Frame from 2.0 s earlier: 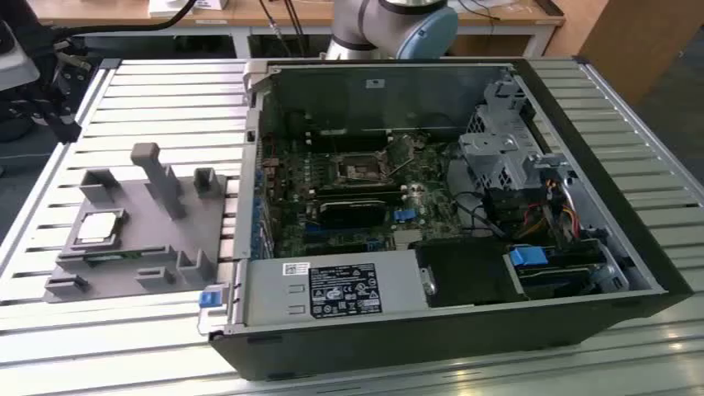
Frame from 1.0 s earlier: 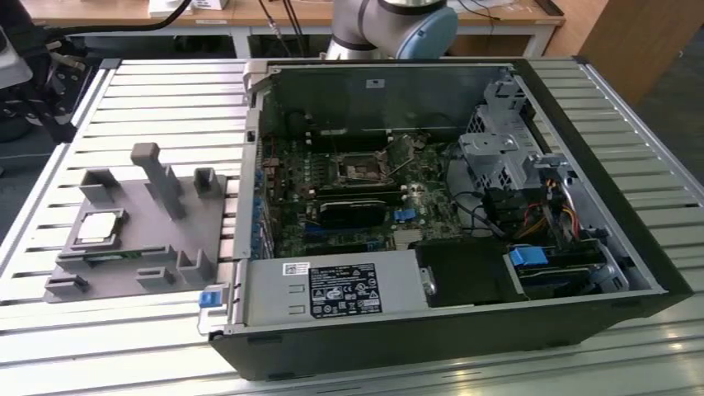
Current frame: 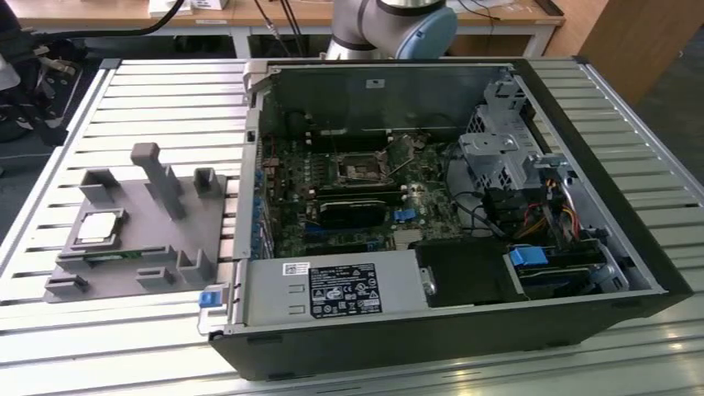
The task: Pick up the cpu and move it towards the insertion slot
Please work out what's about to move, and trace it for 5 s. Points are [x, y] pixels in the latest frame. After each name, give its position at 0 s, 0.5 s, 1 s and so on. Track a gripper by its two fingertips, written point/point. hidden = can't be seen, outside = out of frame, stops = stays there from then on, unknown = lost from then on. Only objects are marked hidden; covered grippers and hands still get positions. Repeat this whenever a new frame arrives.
gripper: [57, 139]/[56, 139] [57, 142]/[56, 142] [56, 144]/[55, 144] [63, 147]/[48, 148] [73, 151]/[42, 153] [84, 153]/[32, 156] [87, 155]/[32, 158] [88, 158]/[34, 161] stops

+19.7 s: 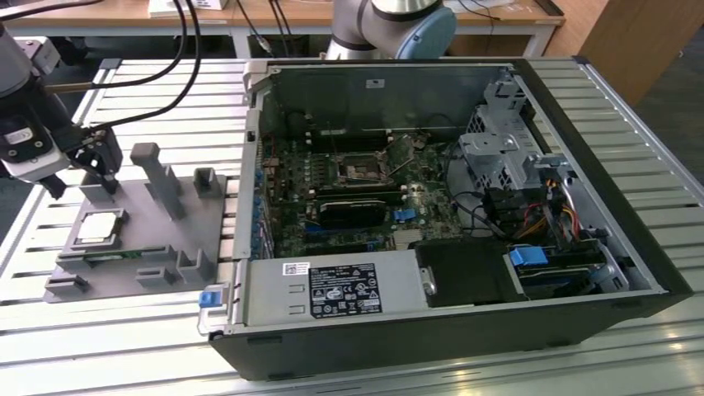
gripper: [110, 188]/[62, 192] [111, 189]/[63, 193] [112, 192]/[63, 195] [112, 195]/[64, 199] [112, 198]/[64, 201] [113, 200]/[65, 203] [113, 201]/[65, 205] [114, 203]/[66, 206] [114, 204]/[67, 208] stops

